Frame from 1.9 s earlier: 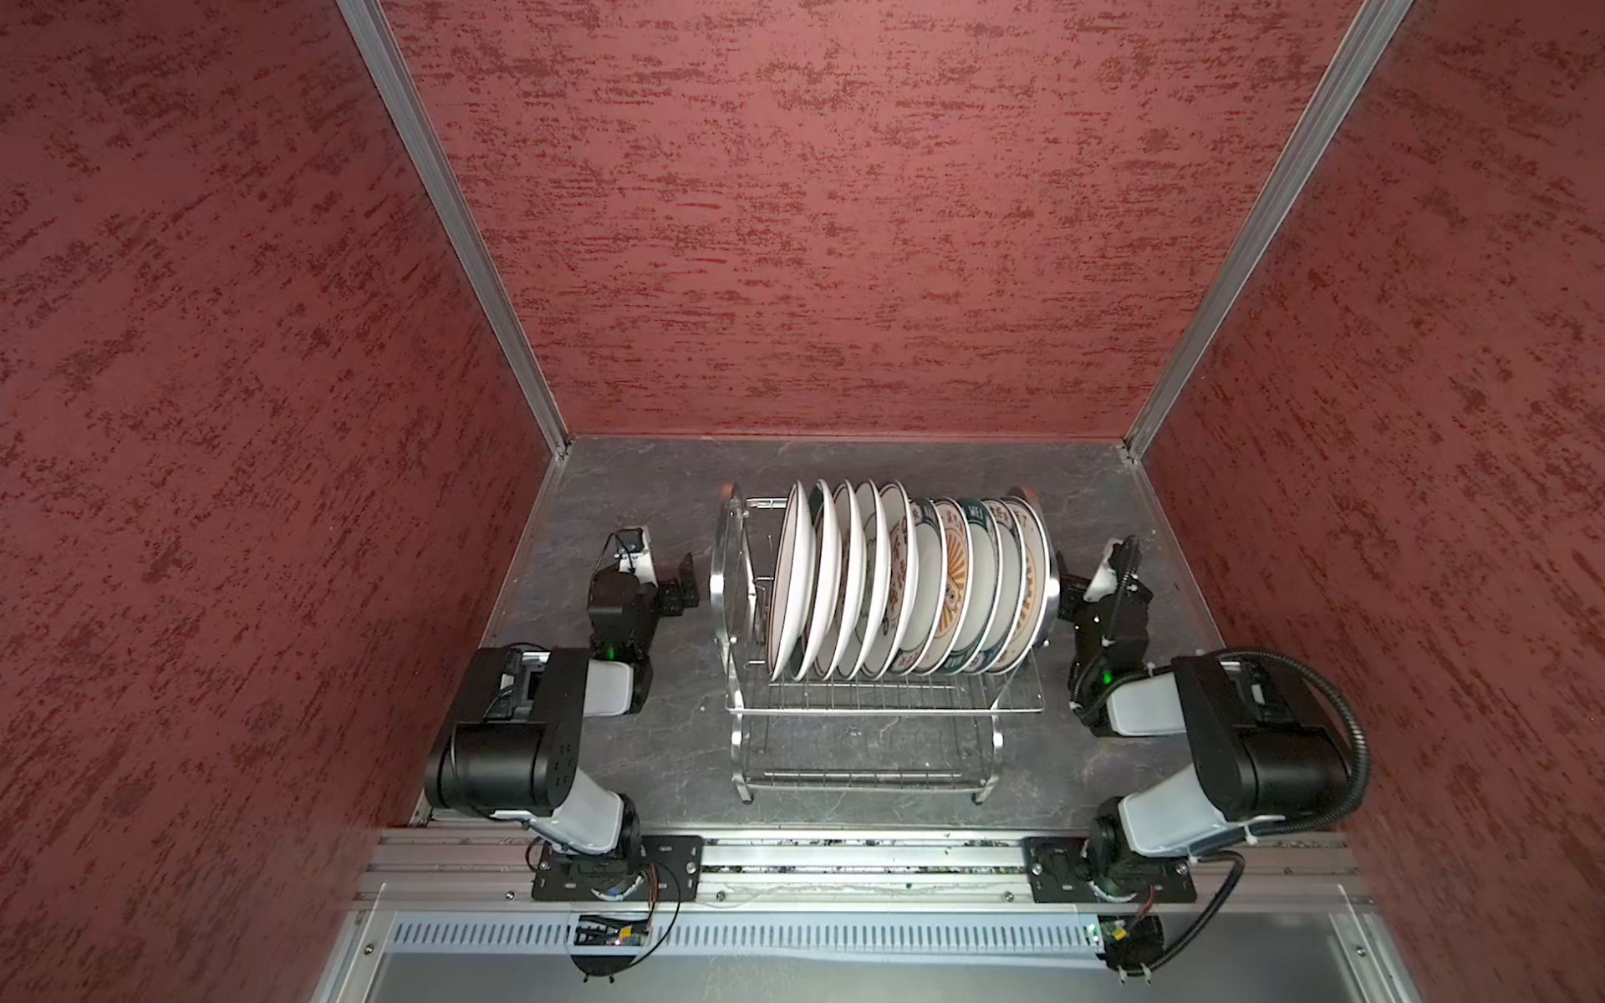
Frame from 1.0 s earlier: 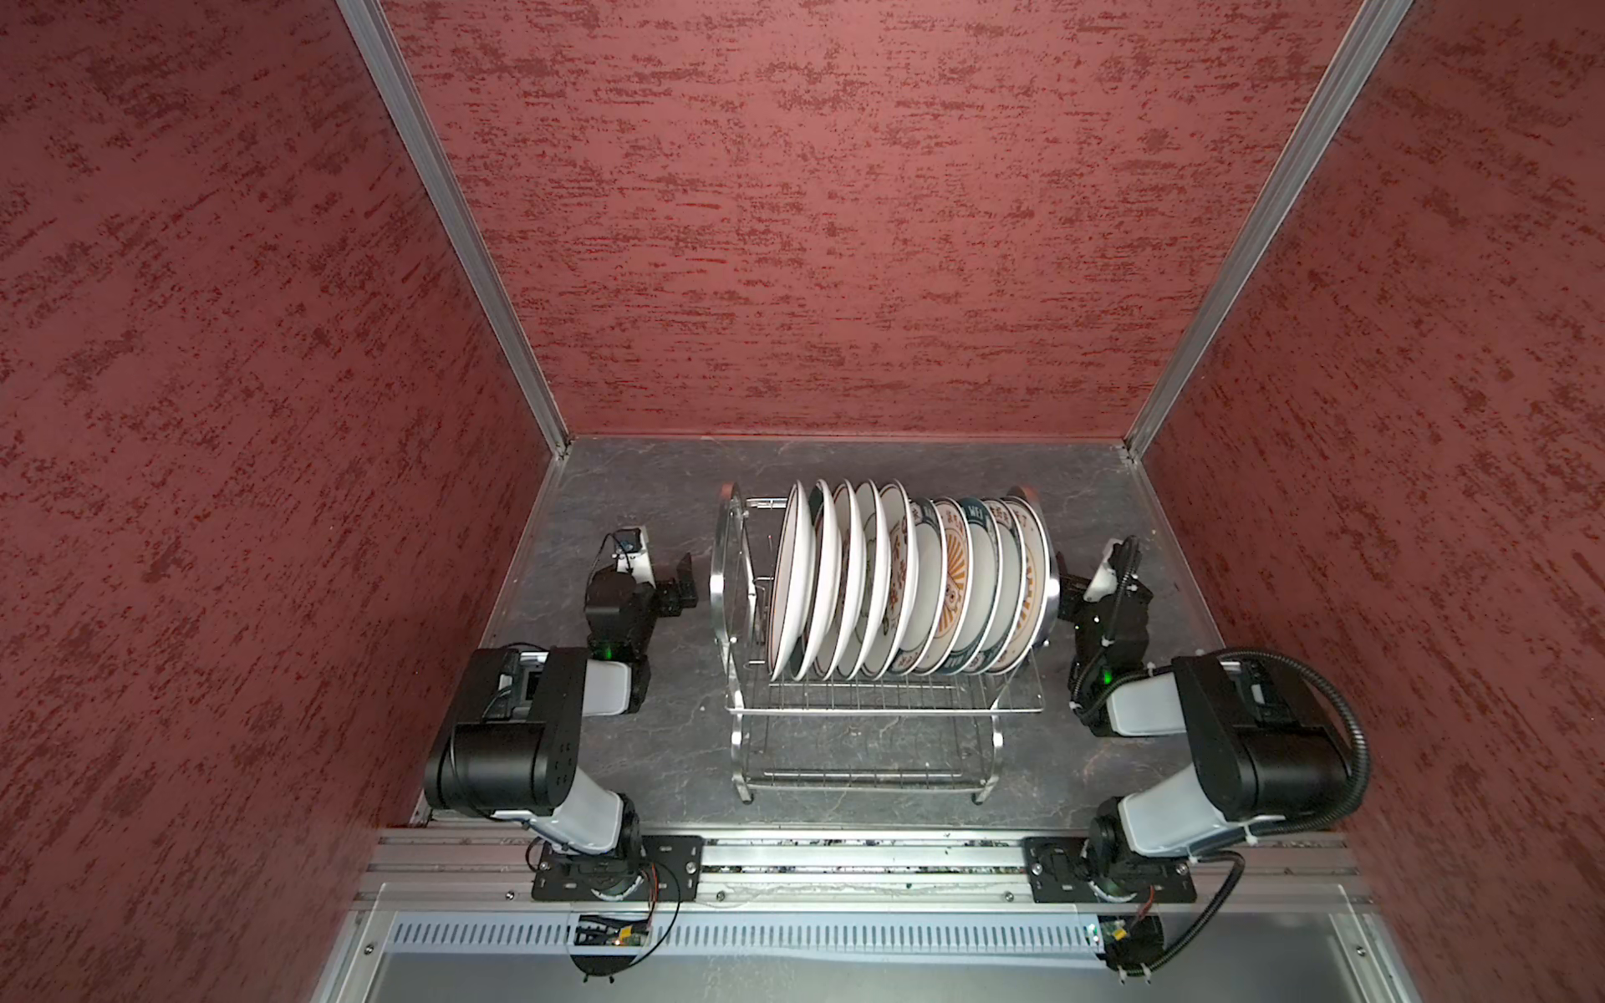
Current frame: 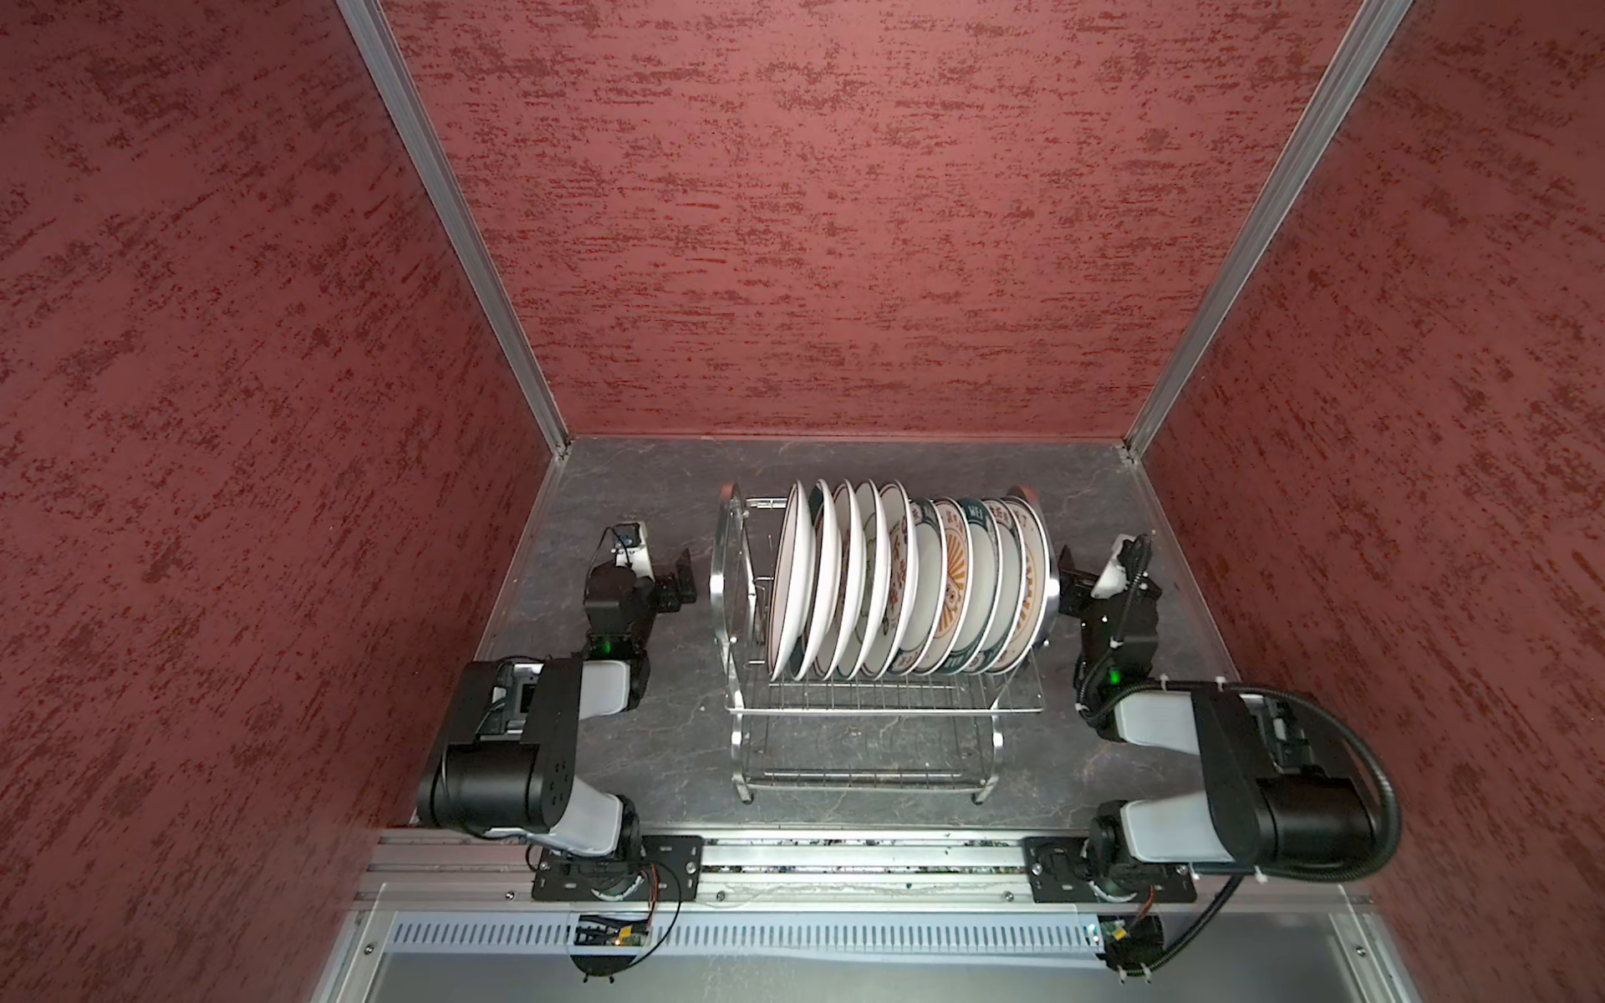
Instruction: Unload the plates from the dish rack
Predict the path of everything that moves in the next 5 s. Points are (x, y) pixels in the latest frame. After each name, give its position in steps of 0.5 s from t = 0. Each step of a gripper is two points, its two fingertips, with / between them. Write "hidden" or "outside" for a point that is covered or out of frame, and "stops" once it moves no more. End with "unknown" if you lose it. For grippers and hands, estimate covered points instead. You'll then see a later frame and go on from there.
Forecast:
metal dish rack with plates: (885, 624) (885, 624) (885, 624) (885, 624) (885, 624) (883, 622) (879, 608) (864, 576) (842, 549) (838, 544) (853, 549)
white plate with red characters: (790, 582) (790, 582) (790, 582) (790, 582) (790, 582) (790, 580) (788, 567) (787, 540) (775, 520) (772, 515) (787, 512)
robot's left gripper: (627, 556)/(686, 553) (618, 542)/(680, 533) (621, 575)/(681, 551) (666, 610)/(720, 581) (699, 643)/(750, 611) (704, 650)/(754, 619) (707, 651)/(756, 620) (703, 647)/(751, 615) (692, 635)/(739, 600) (674, 627)/(720, 588) (662, 630)/(708, 590)
robot's right gripper: (1069, 549)/(1130, 567) (1083, 530)/(1145, 553) (1075, 549)/(1134, 577) (1014, 591)/(1058, 618) (966, 613)/(1000, 630) (955, 608)/(978, 619) (938, 583)/(958, 591) (909, 530)/(927, 538) (875, 503)/(892, 510) (864, 493)/(892, 501) (895, 499)/(926, 509)

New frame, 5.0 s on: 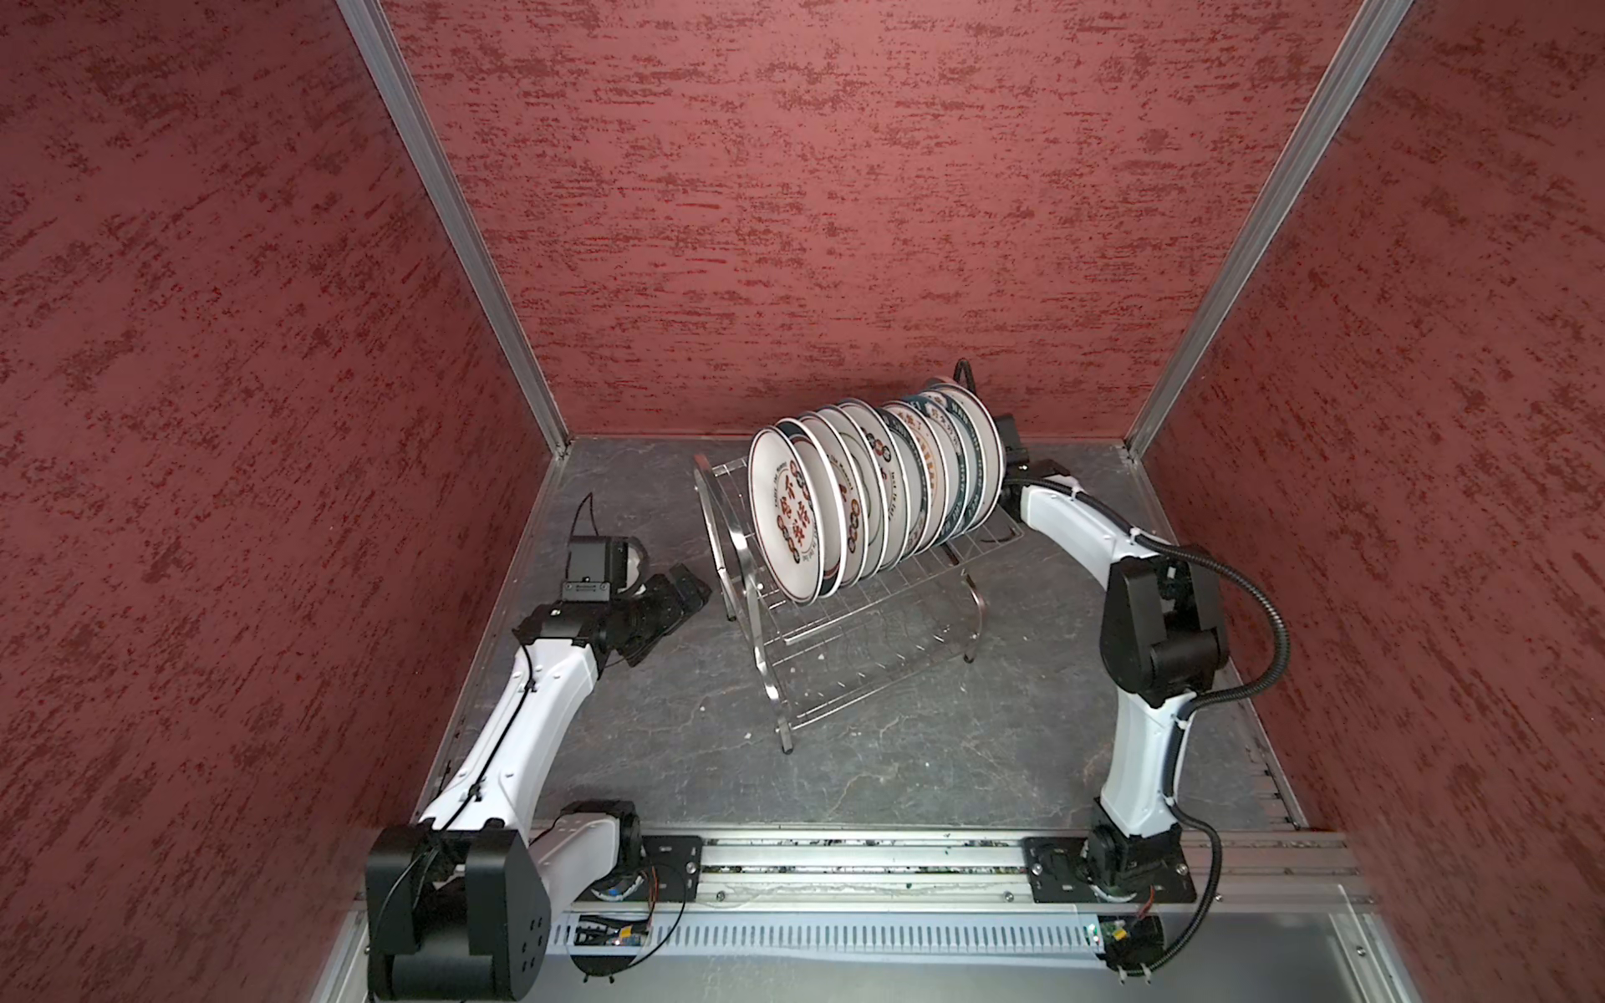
metal dish rack with plates: (853, 549) (853, 549) (853, 549) (853, 549) (853, 549) (853, 549) (853, 549) (855, 546) (861, 537) (868, 529) (901, 491)
white plate with red characters: (787, 512) (787, 512) (785, 512) (785, 512) (785, 512) (785, 512) (785, 512) (788, 508) (797, 498) (805, 489) (845, 447)
robot's left gripper: (662, 630)/(708, 590) (662, 627)/(708, 589) (661, 626)/(707, 588) (656, 624)/(703, 586) (651, 623)/(698, 585) (646, 626)/(693, 588) (637, 629)/(684, 590) (641, 623)/(685, 583) (673, 609)/(716, 576) (695, 601)/(740, 570) (733, 565)/(778, 539)
robot's right gripper: (895, 499)/(926, 509) (900, 507)/(927, 514) (951, 499)/(977, 514) (1001, 511)/(1036, 531) (1023, 597)/(1060, 626) (965, 642)/(998, 671) (938, 633)/(965, 659) (932, 636)/(957, 658) (935, 634)/(953, 652) (945, 614)/(959, 630) (972, 581)/(984, 595)

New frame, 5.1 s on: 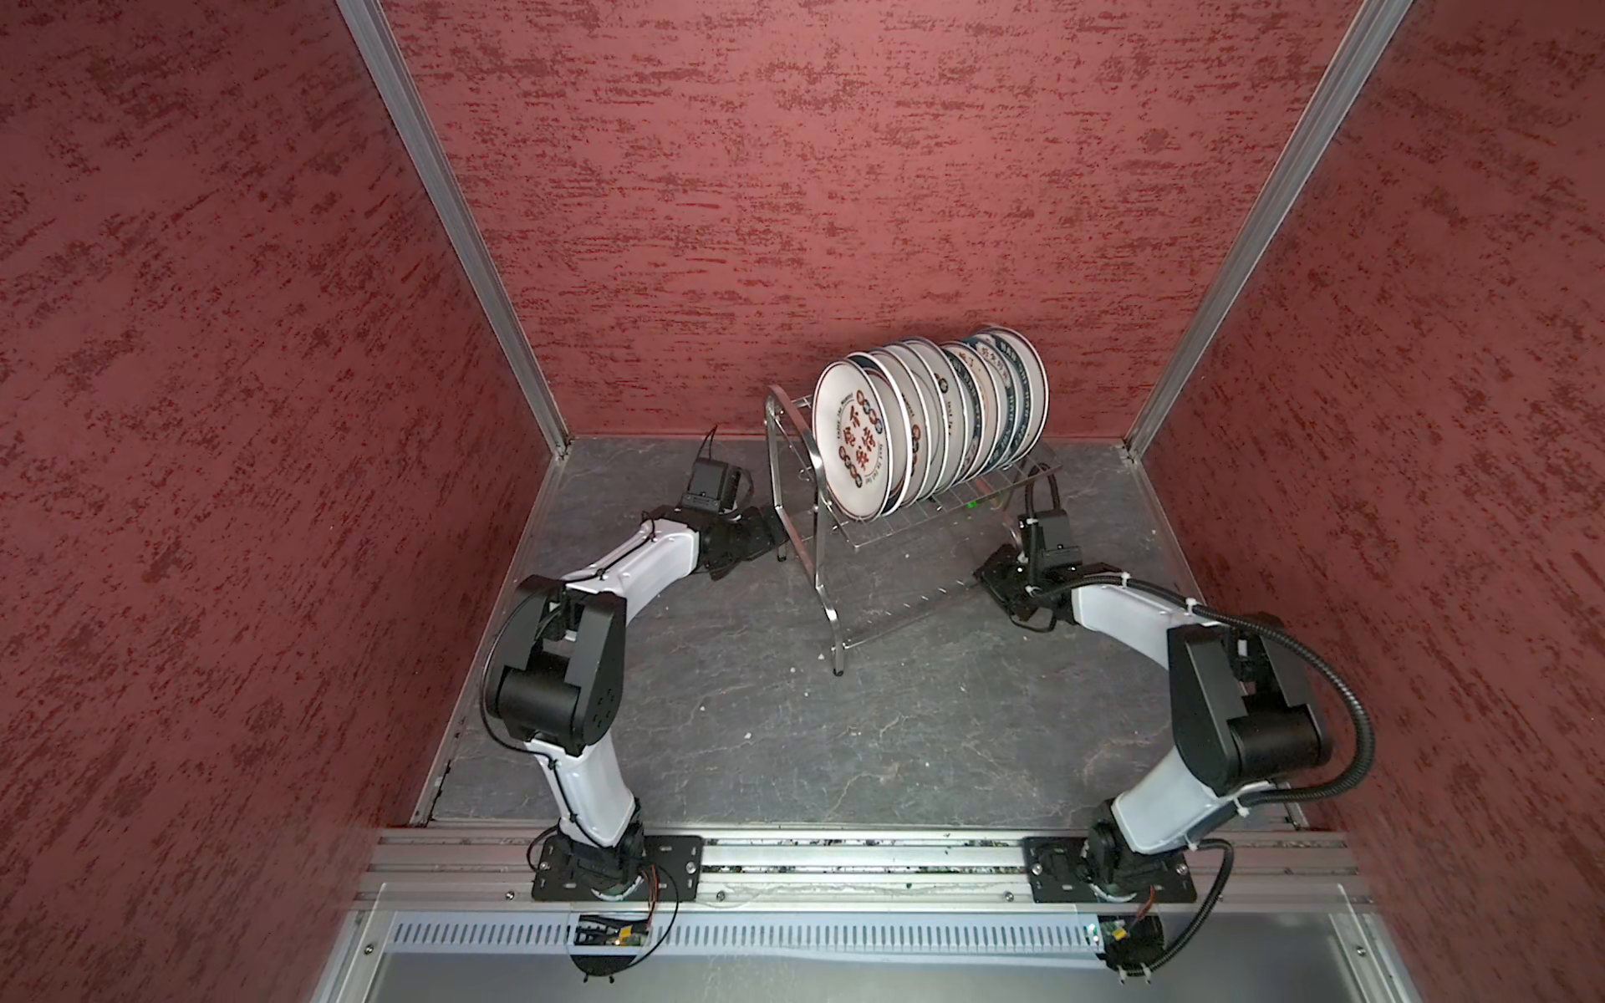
metal dish rack with plates: (908, 484) (950, 454) (980, 446) (1006, 446) (1036, 449) (1047, 446) stops
white plate with red characters: (853, 439) (898, 401) (933, 394) (960, 394) (993, 396) (1007, 394) stops
robot's left gripper: (741, 558)/(786, 533) (788, 535)/(834, 515) (820, 532)/(867, 516) (840, 530)/(886, 514) (867, 532)/(915, 519) (882, 537)/(931, 526) (881, 543)/(931, 533) (831, 544)/(885, 535) (753, 554)/(810, 540) (708, 562)/(769, 541) (683, 582)/(746, 560)
robot's right gripper: (976, 573)/(988, 587) (1001, 551)/(1012, 564) (1028, 544)/(1039, 556) (1052, 545)/(1063, 557) (1085, 545)/(1097, 557) (1100, 542)/(1112, 555) (1096, 542)/(1115, 562) (1086, 532)/(1115, 565) (1085, 562)/(1122, 603) (1108, 519)/(1142, 547) (1100, 419)/(1142, 428)

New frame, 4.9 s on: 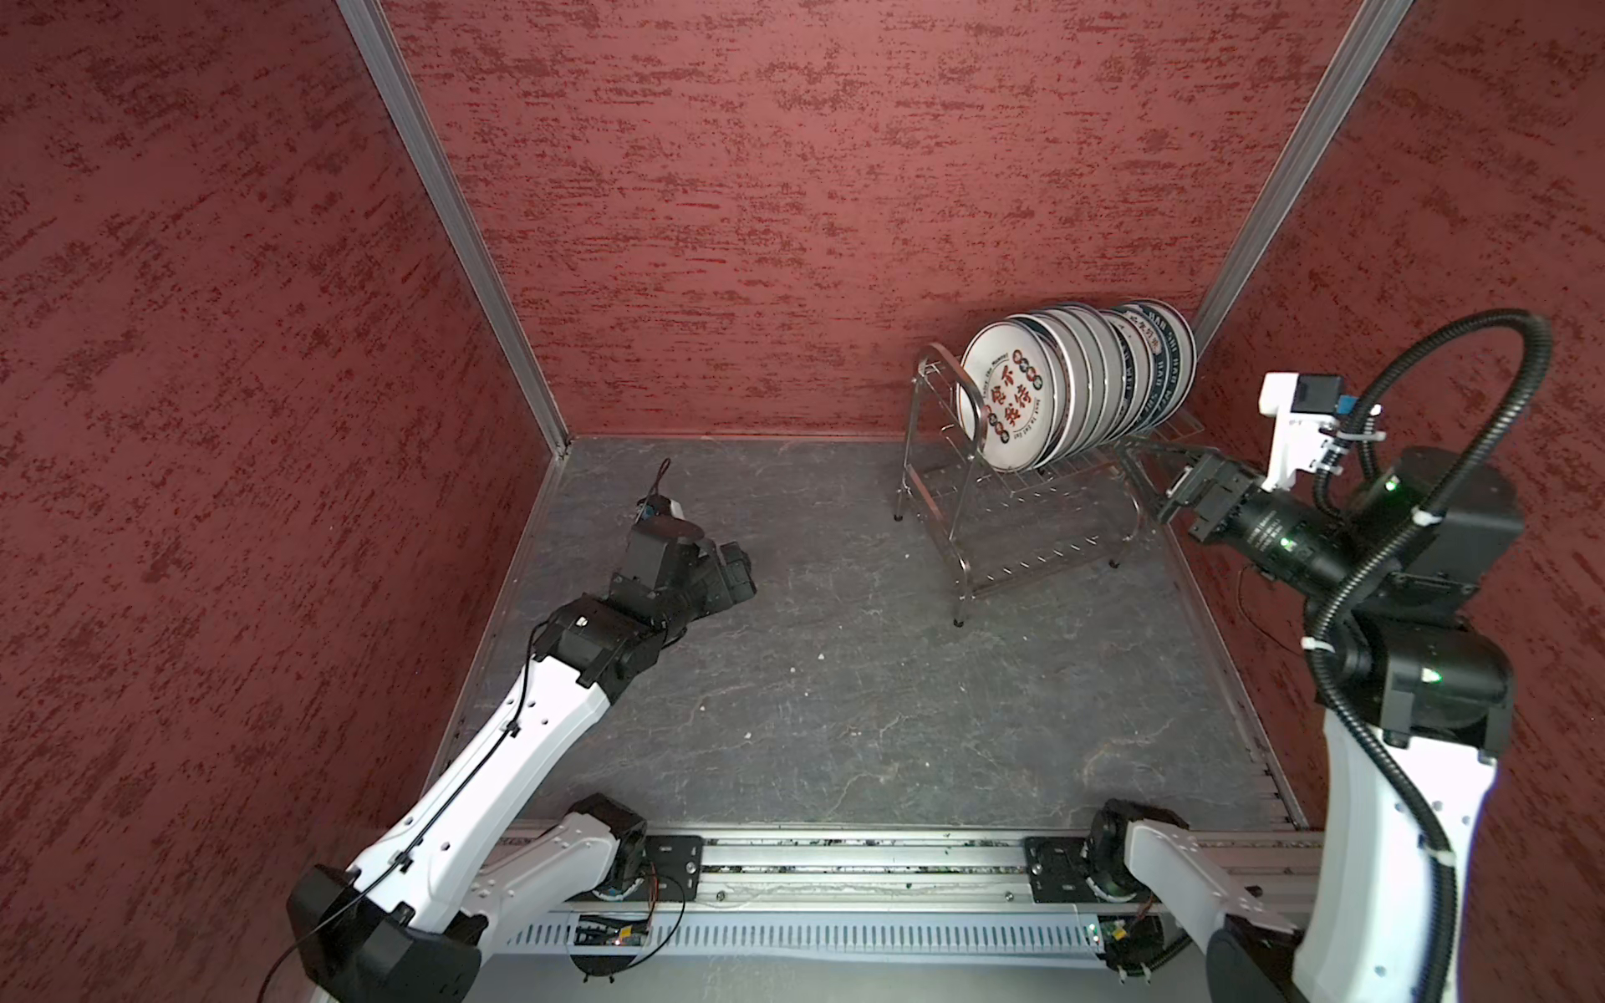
white plate with red characters: (1011, 394) (1011, 394) (1011, 394) (1011, 394) (1010, 394) (1008, 394) (1004, 396) (1005, 396) (1010, 379) (1041, 311) (957, 355)
robot's right gripper: (1119, 442)/(1159, 453) (1033, 344)/(1089, 355) (1029, 367)/(1092, 371) (1027, 386)/(1082, 388) (1022, 386)/(1070, 388) (1017, 395)/(1054, 396) (1017, 407)/(1041, 406) (1027, 414)/(1037, 413) (1033, 404)/(1040, 403) (1066, 344)/(1075, 344) (985, 339)/(989, 337)

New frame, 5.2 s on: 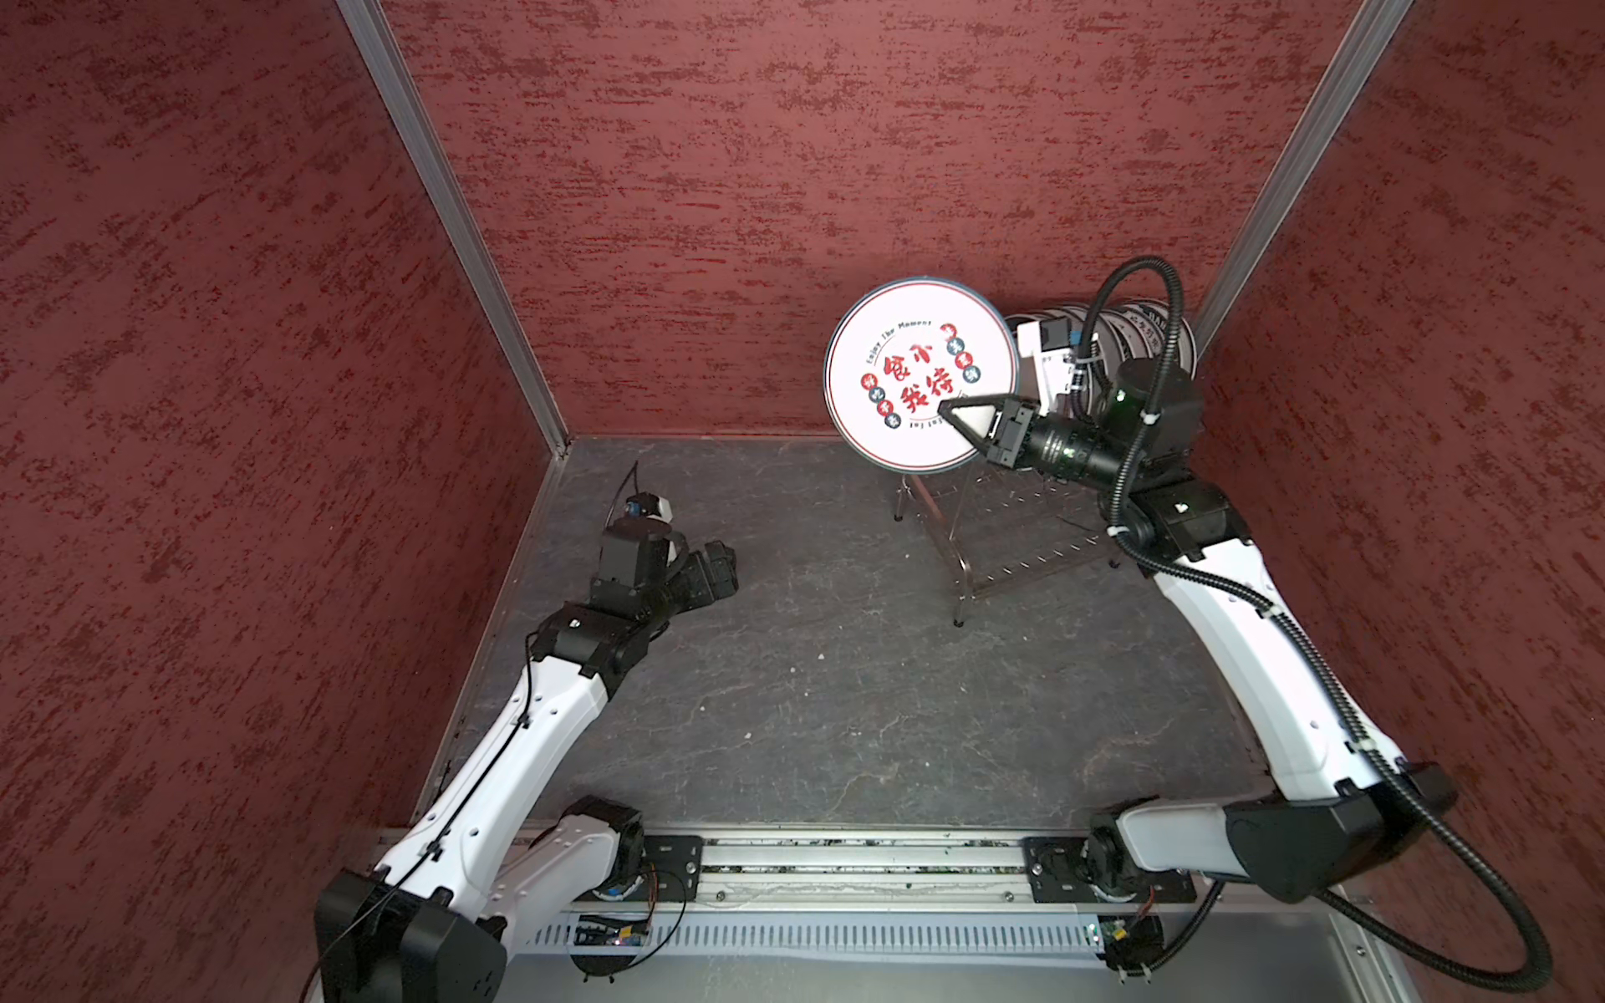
white plate with red characters: (920, 376) (895, 484) (904, 540) (899, 554) (891, 556) (880, 564) (857, 569) (762, 557) (696, 550) (679, 540) (683, 543)
robot's left gripper: (672, 572)/(732, 554) (708, 584)/(763, 570) (750, 599)/(803, 595) (793, 586)/(832, 579) (828, 571)/(844, 567) (844, 572)/(847, 571) (816, 583)/(818, 582) (715, 582)/(717, 580) (660, 589)/(662, 586) (648, 564)/(650, 561) (649, 566)/(651, 563)
robot's right gripper: (944, 400)/(947, 400) (912, 512)/(914, 513) (923, 567)/(926, 569) (916, 581)/(918, 583) (909, 579)/(911, 581) (907, 584)/(911, 587) (906, 577)/(928, 592) (930, 596)/(970, 618) (978, 624)/(1032, 657) (1008, 644)/(1067, 680) (1003, 635)/(1064, 663)

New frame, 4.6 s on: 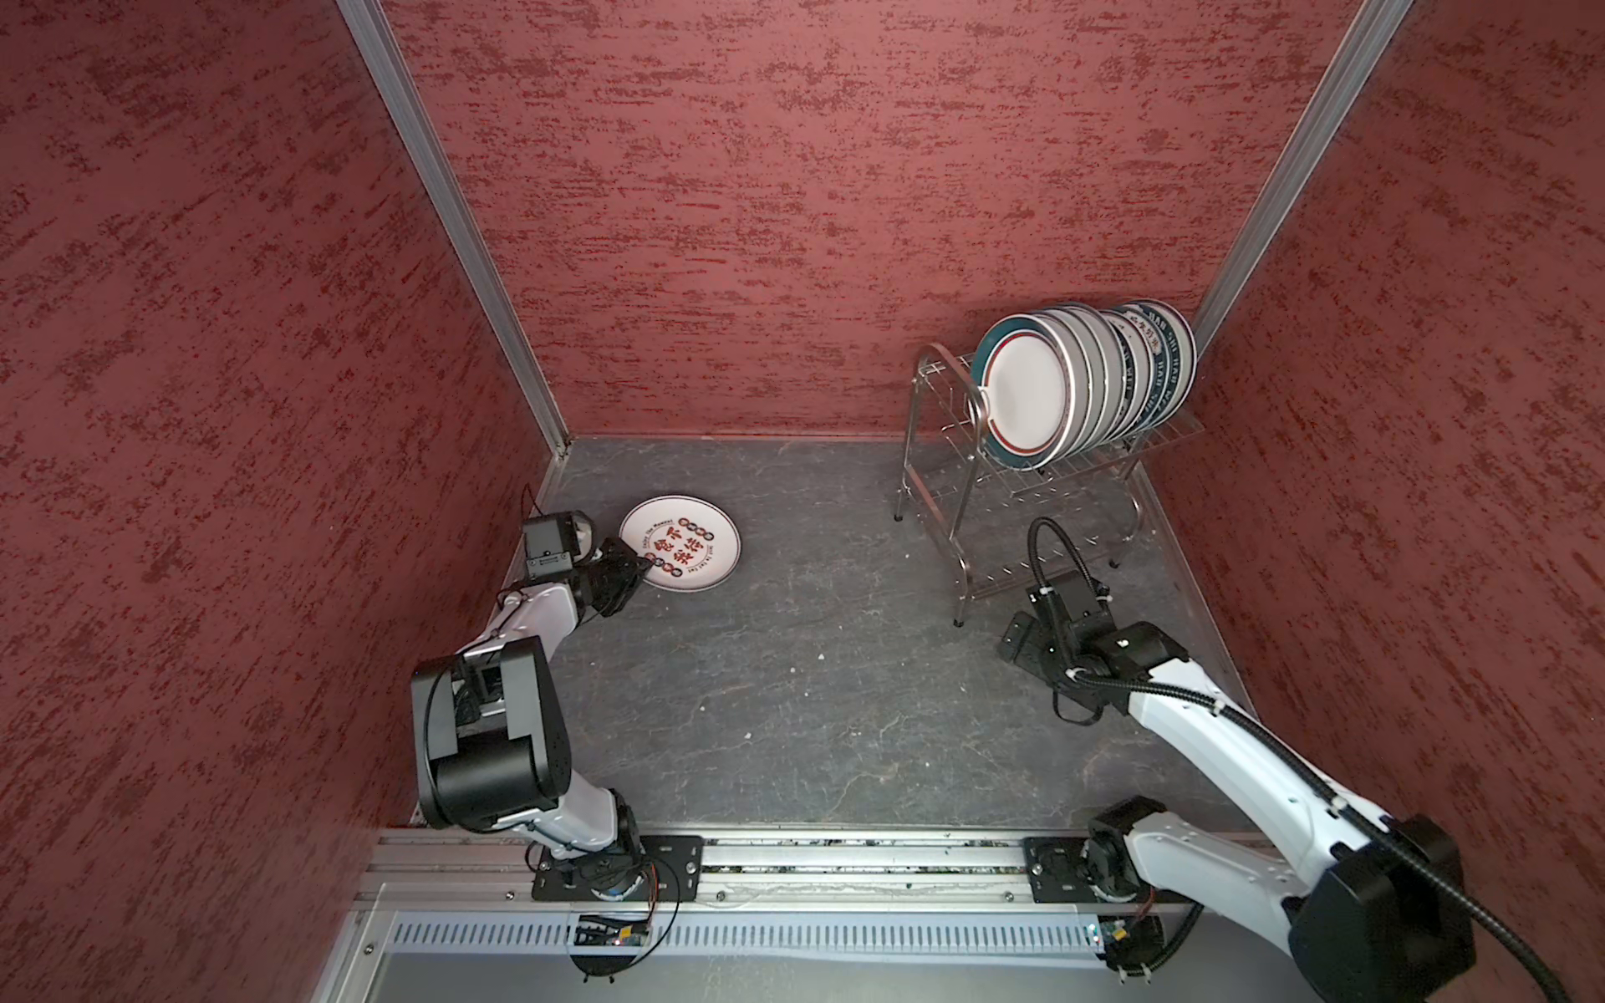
robot's left gripper: (648, 565)/(650, 562) (650, 563)/(652, 560) (655, 564)/(657, 562) (659, 566)/(662, 562) (656, 579)/(664, 567) (641, 593)/(652, 574) (619, 632)/(639, 598) (621, 620)/(653, 575) (623, 621)/(658, 573) (649, 608)/(690, 564) (658, 609)/(702, 565)
robot's right gripper: (1011, 642)/(1070, 677) (1002, 632)/(1062, 660) (1003, 631)/(1062, 660) (998, 637)/(1055, 667) (999, 638)/(1057, 667) (1007, 627)/(1066, 656) (1032, 588)/(1093, 617) (1059, 496)/(1124, 513) (1024, 375)/(1092, 388) (1018, 369)/(1082, 383) (1020, 379)/(1071, 388)

